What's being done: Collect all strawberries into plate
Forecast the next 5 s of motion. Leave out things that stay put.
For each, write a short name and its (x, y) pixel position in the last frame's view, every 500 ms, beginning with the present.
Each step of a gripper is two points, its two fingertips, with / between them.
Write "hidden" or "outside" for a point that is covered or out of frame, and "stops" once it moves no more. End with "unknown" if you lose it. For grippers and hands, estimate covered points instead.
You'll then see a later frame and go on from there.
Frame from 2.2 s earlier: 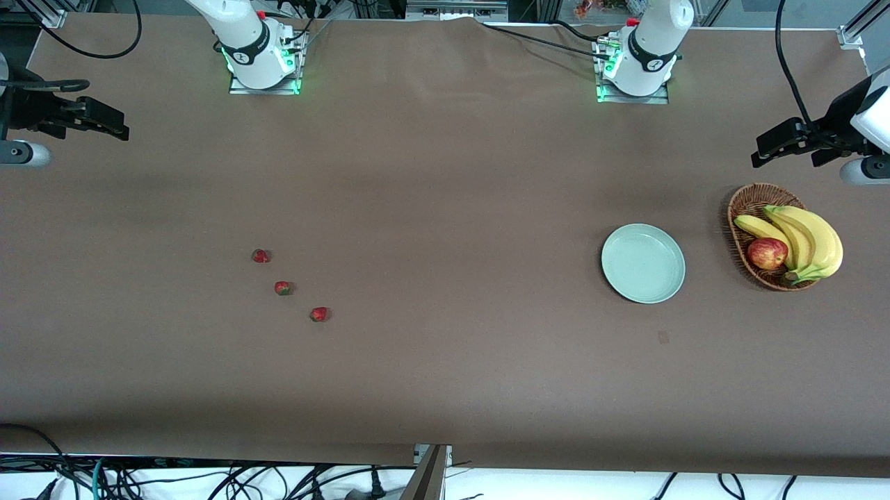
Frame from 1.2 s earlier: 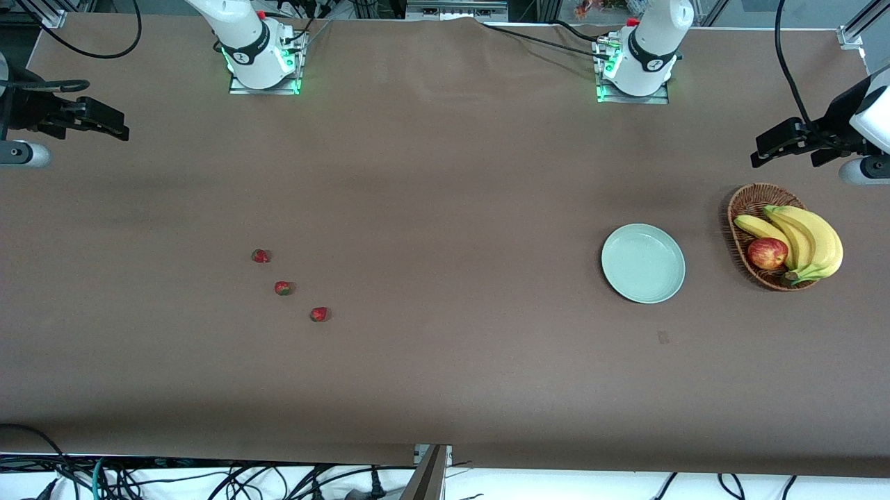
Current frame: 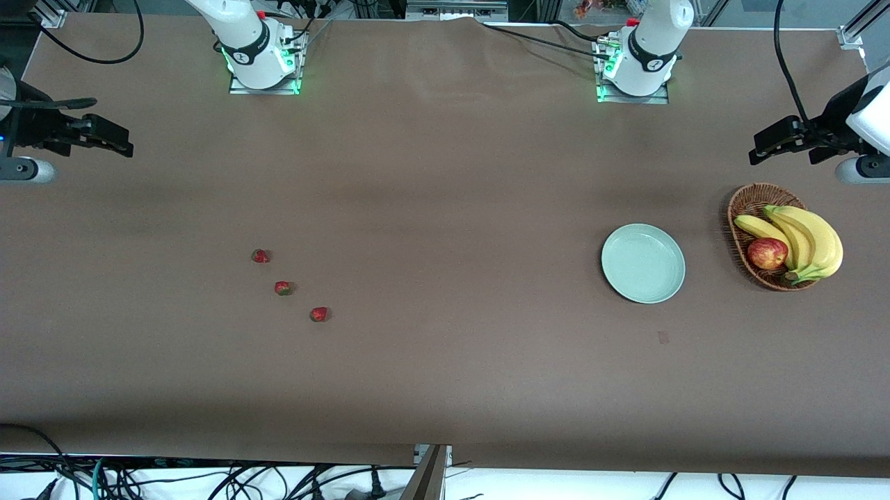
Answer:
red strawberry: (318, 314) (318, 314) (318, 314) (318, 314) (318, 314) hidden hidden hidden hidden hidden (516, 247)
robot's left gripper: (753, 156)/(810, 155) (752, 157)/(808, 156) (750, 157)/(806, 156) (750, 156)/(806, 156) (750, 156)/(806, 156) (750, 156)/(806, 156) (747, 155)/(803, 155) (742, 153)/(798, 153) (738, 150)/(794, 151) (738, 152)/(795, 153) (727, 151)/(784, 154)
robot's right gripper: (72, 152)/(129, 153) (124, 202)/(177, 199) (205, 270)/(250, 264) (261, 303)/(302, 298) (292, 312)/(329, 310) (297, 318)/(334, 317) (307, 319)/(330, 318) (315, 319)/(328, 319) (404, 293)/(418, 294) (479, 262)/(492, 263) (513, 250)/(526, 249)

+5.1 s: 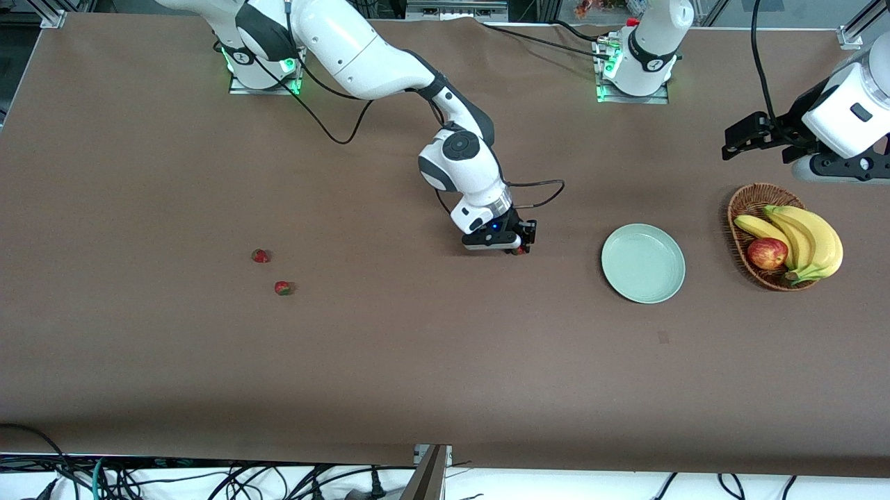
red strawberry: (282, 287) (282, 287) (282, 287) hidden (282, 287) (282, 287) (282, 287) (283, 288) (290, 288) (309, 286) (332, 284)
robot's left gripper: (726, 152)/(782, 154) (712, 153)/(767, 157) (669, 178)/(721, 185) (567, 238)/(606, 248) (524, 232)/(558, 245) (519, 243)/(553, 254) (504, 234)/(534, 243) (504, 235)/(526, 241) (500, 235)/(521, 241) (494, 232)/(511, 237) (498, 239)/(511, 240)
robot's right gripper: (510, 252)/(528, 251) (454, 280)/(491, 284) (366, 285)/(407, 288) (286, 287)/(327, 287) (251, 284)/(290, 282) (257, 287)/(293, 284) (261, 288)/(291, 284) (272, 287)/(284, 285) (287, 288)/(299, 286) (320, 283)/(332, 282) (321, 283)/(333, 283)

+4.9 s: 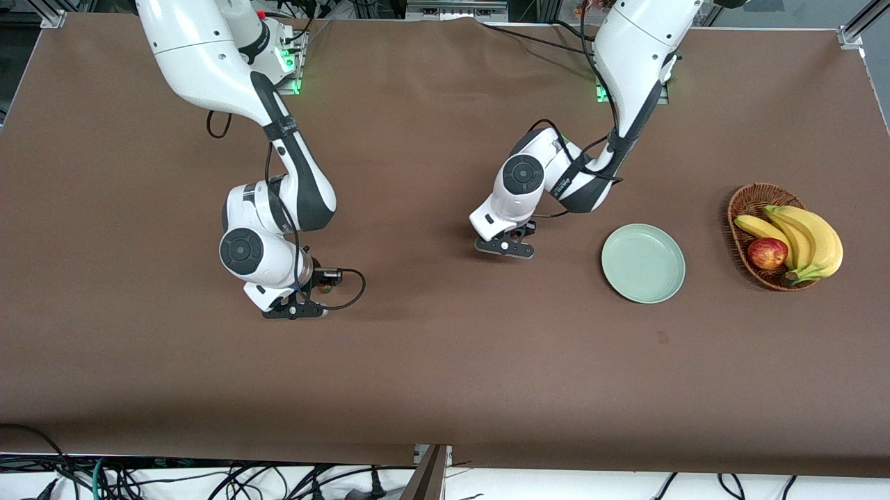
red strawberry: (324, 285) (357, 281) (416, 274) (477, 266) (508, 264) (510, 266) hidden hidden hidden hidden hidden
robot's left gripper: (496, 234)/(508, 236) (553, 262)/(567, 261) (625, 264)/(639, 266) (626, 268)/(656, 274) (597, 254)/(635, 265) (565, 255)/(600, 268) (505, 260)/(537, 271) (503, 260)/(527, 269) (506, 266)/(518, 269) (559, 267)/(572, 269) (646, 258)/(658, 261)
robot's right gripper: (319, 283)/(332, 283) (351, 279)/(363, 280) (451, 268)/(462, 272) (502, 261)/(513, 265) (502, 262)/(525, 269) (428, 283)/(465, 293) (327, 281)/(367, 284) (259, 286)/(299, 281) (237, 280)/(275, 272) (244, 262)/(279, 256) (244, 258)/(276, 253)

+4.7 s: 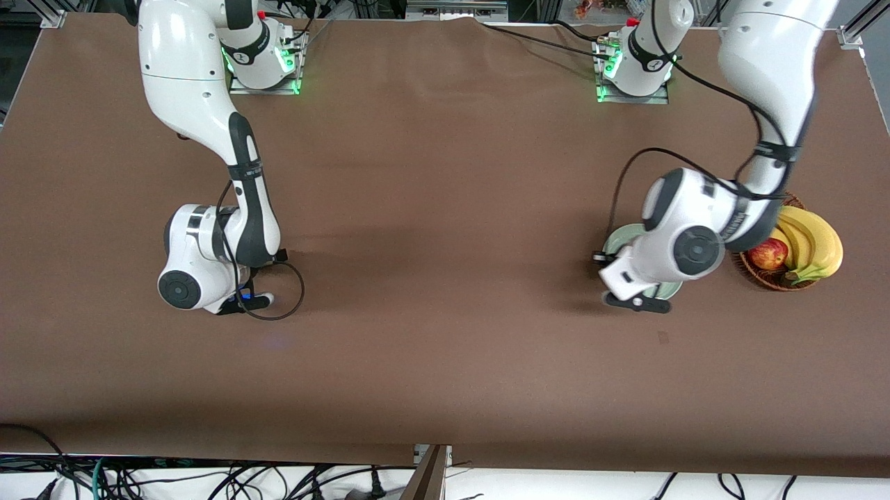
red strawberry: hidden hidden hidden hidden (458, 274) (489, 264) (521, 260) (528, 263) (528, 265) hidden hidden
robot's left gripper: (606, 265)/(620, 267) (647, 251)/(662, 255) (647, 252)/(685, 261) (658, 238)/(699, 247) (631, 214)/(670, 226) (613, 193)/(654, 206) (614, 209)/(653, 222) (597, 234)/(633, 247) (540, 263)/(569, 273) (520, 263)/(548, 272) (524, 262)/(537, 265)
robot's right gripper: (244, 259)/(279, 254) (249, 257)/(270, 254) (257, 258)/(270, 257) (314, 280)/(326, 279) (410, 281)/(422, 284) (492, 261)/(503, 264) (507, 254)/(524, 258) (455, 270)/(490, 278) (353, 274)/(395, 275) (216, 266)/(263, 262) (120, 198)/(173, 189)

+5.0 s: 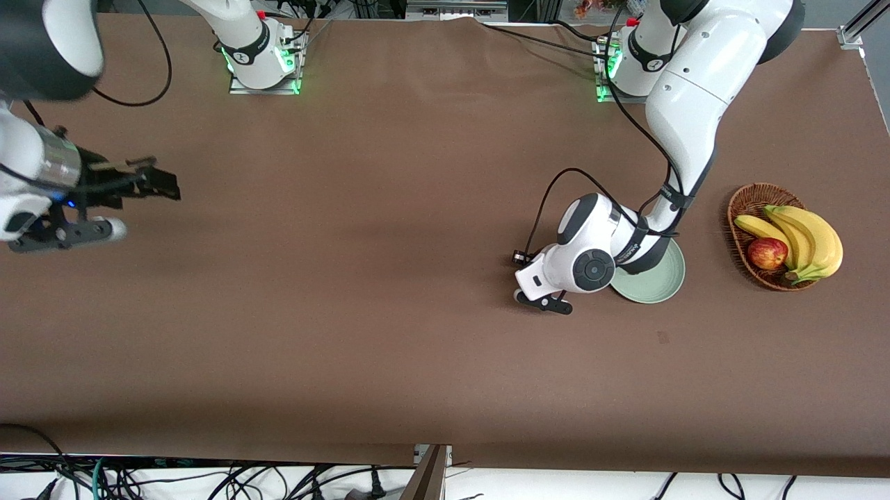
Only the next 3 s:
robot's left gripper: (523, 261)/(537, 265) (558, 253)/(571, 255) (634, 256)/(646, 258) (636, 236)/(663, 243) (680, 224)/(721, 234) (747, 189)/(806, 194) (763, 191)/(820, 193)
robot's right gripper: (124, 205)/(177, 197) (82, 148)/(139, 141) (82, 133)/(142, 126) (88, 135)/(147, 131) stops

